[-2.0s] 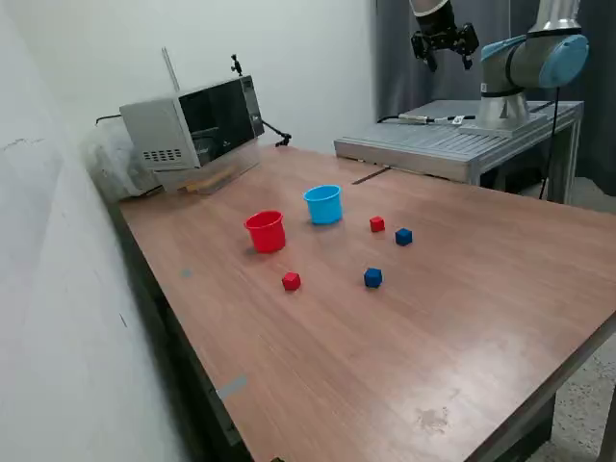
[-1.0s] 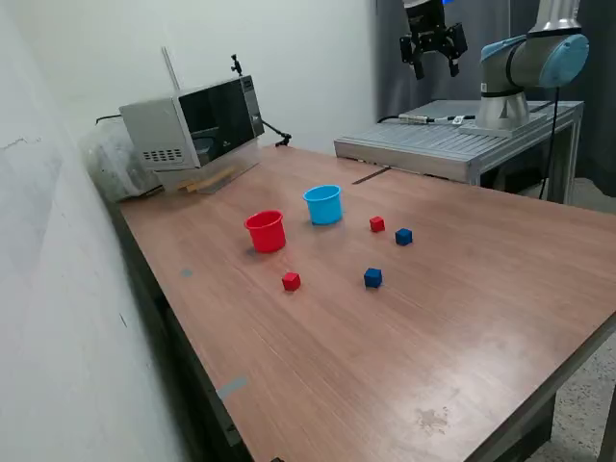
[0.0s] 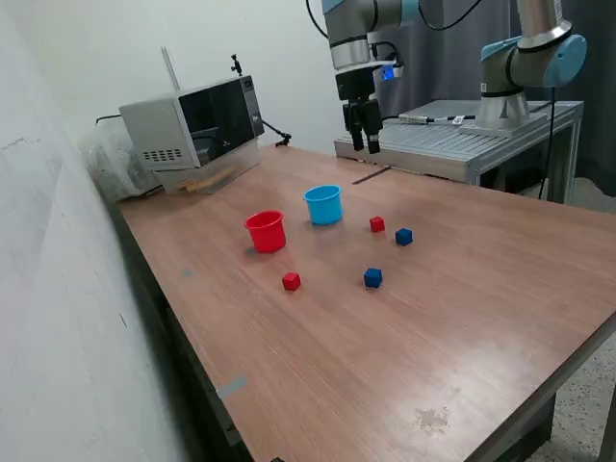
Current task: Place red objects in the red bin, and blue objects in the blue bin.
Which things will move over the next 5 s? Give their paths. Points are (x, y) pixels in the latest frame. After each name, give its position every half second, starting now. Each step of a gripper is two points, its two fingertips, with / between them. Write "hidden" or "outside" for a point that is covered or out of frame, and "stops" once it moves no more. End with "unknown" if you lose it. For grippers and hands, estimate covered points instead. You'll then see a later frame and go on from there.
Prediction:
red cube: (377, 224) (377, 224) (377, 224) (377, 224) (375, 223) (347, 200) (319, 176) (279, 186) (268, 202) (262, 207) hidden
gripper: (360, 152)/(375, 155) (358, 188)/(371, 196) (366, 206)/(380, 217) (371, 214)/(390, 224) (379, 225)/(379, 225) (366, 206)/(366, 206) (328, 176)/(328, 176) (283, 189)/(283, 189) (269, 206)/(269, 206) (262, 208)/(262, 208) (259, 197)/(266, 208)

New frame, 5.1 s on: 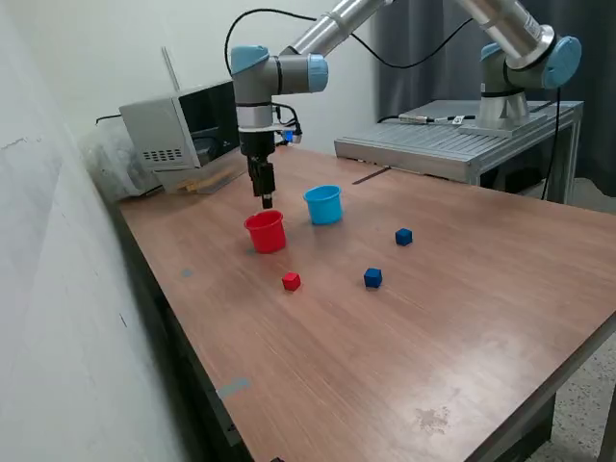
red cube: (291, 281) (291, 281) (291, 281) (291, 281) (291, 281) (284, 265) (273, 238) (262, 212) (258, 201) (259, 200) hidden
gripper: (259, 197)/(268, 209) (260, 199)/(282, 209) (258, 233)/(287, 244) (269, 268)/(299, 280) (273, 272)/(303, 283) (293, 285)/(293, 285) (286, 259)/(286, 259) (268, 214)/(268, 214) (257, 200)/(257, 200) (260, 205)/(260, 205) (250, 196)/(271, 206)

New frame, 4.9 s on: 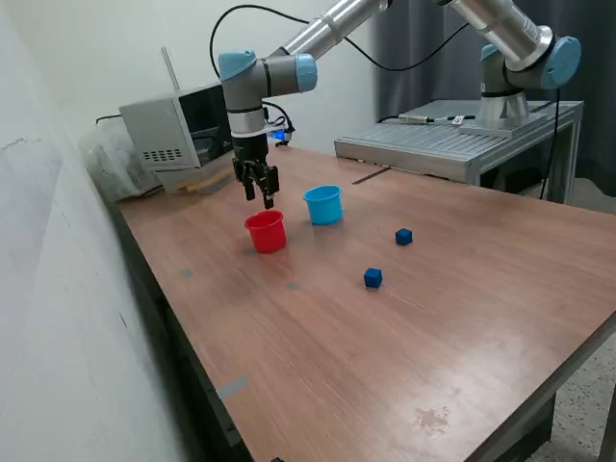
blue cube: (373, 278) (373, 278) (373, 278) (373, 278) (373, 278) (373, 278) (373, 278) (353, 244) (332, 210) (312, 175) (314, 170)
gripper: (254, 201)/(267, 207) (262, 195)/(289, 204) (299, 207)/(337, 211) (332, 232)/(375, 233) (358, 261)/(403, 263) (359, 268)/(403, 270) (380, 279)/(380, 279) (366, 274)/(366, 274) (322, 220)/(322, 220) (313, 178)/(313, 178) (315, 172)/(315, 172)

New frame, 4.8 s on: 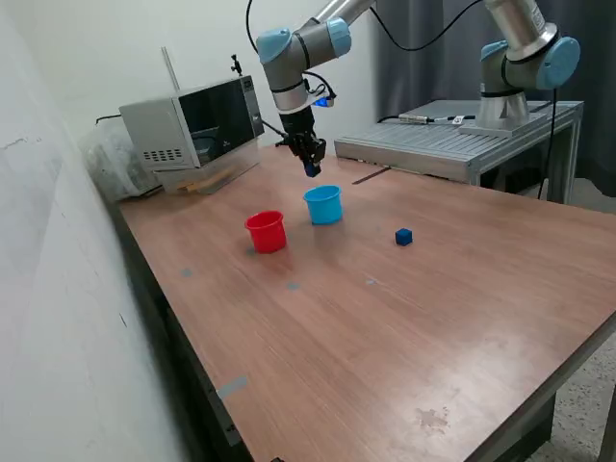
blue cube: (403, 237) (403, 237) (403, 237) (403, 237) (403, 237) (403, 237) (403, 237) (404, 237) (405, 237) (405, 237) (379, 217)
gripper: (314, 172)/(314, 172) (318, 173)/(318, 173) (320, 176)/(320, 176) (323, 173)/(349, 180) (359, 182)/(385, 190) (388, 196)/(415, 201) (394, 207)/(425, 211) (400, 224)/(433, 229) (392, 227)/(424, 234) (411, 236)/(411, 236) (391, 220)/(391, 220)

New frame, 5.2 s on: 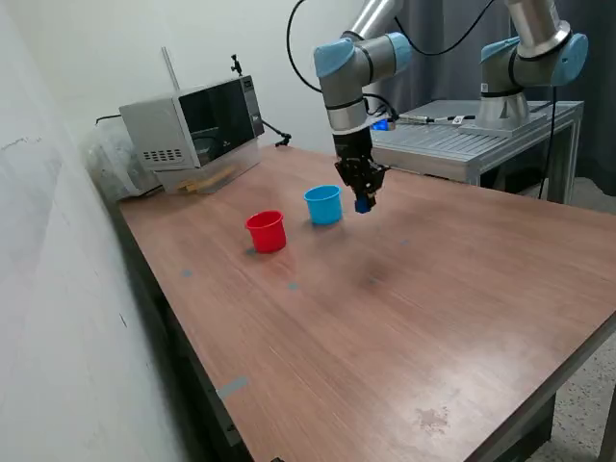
blue cube: (363, 205) (328, 186) (318, 181) (316, 180) hidden hidden hidden hidden hidden hidden hidden
gripper: (369, 206)/(369, 206) (333, 187)/(333, 187) (322, 182)/(322, 182) (321, 181)/(321, 181) (321, 181)/(321, 181) (318, 166)/(334, 175) (350, 106)/(371, 111) (380, 64)/(404, 68) (414, 43)/(441, 44) (421, 38)/(448, 38) (421, 38)/(448, 38)

